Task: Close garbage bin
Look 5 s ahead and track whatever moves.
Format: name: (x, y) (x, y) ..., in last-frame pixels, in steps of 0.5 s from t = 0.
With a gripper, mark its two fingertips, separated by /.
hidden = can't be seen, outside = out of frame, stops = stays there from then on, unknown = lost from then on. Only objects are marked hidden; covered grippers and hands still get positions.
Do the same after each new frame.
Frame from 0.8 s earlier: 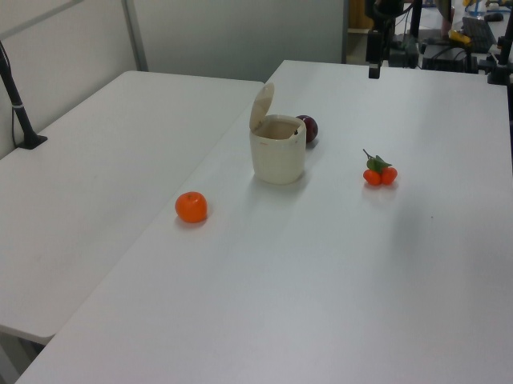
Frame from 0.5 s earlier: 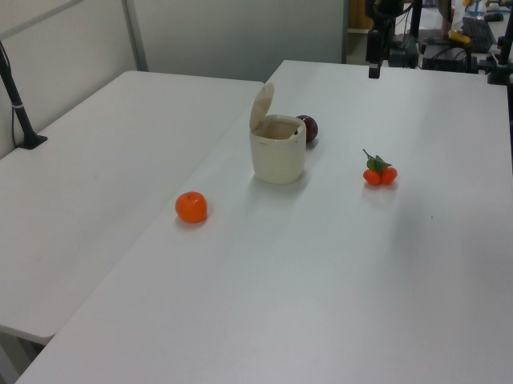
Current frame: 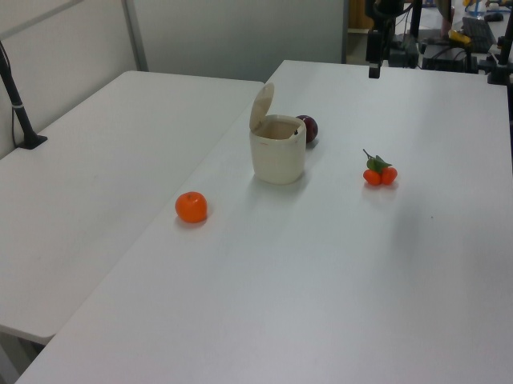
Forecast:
cream garbage bin lid: (261, 106) (261, 106) (261, 106) (261, 106) (261, 106) (261, 106) (261, 106) (261, 106) (261, 106) (264, 108) (271, 113)
gripper: (384, 60)/(374, 77) (384, 60)/(374, 77) (380, 71)/(377, 77) (373, 74)/(373, 74) (337, 75)/(337, 75) (299, 70)/(298, 70) (277, 66)/(277, 67) (265, 68)/(265, 68) (261, 78)/(260, 79) (264, 83)/(264, 83) (280, 98)/(280, 99)

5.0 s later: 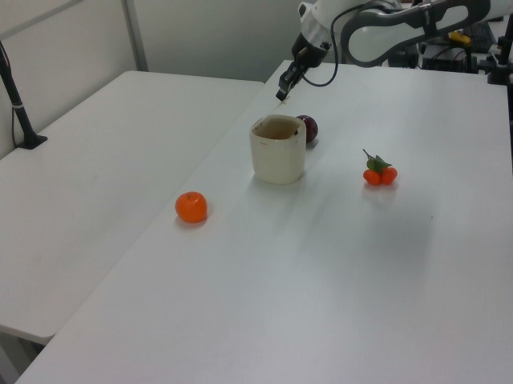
cream garbage bin lid: (271, 113) (274, 119) (277, 125) stops
gripper: (280, 98)/(280, 98) (285, 109)/(285, 110) (286, 121)/(286, 122) (286, 125)/(285, 125) (286, 126)/(286, 126) (286, 126)/(286, 126) (286, 126)/(286, 126) (285, 126)/(285, 126) (301, 109)/(301, 109) (341, 96)/(341, 96) (372, 80)/(372, 80)

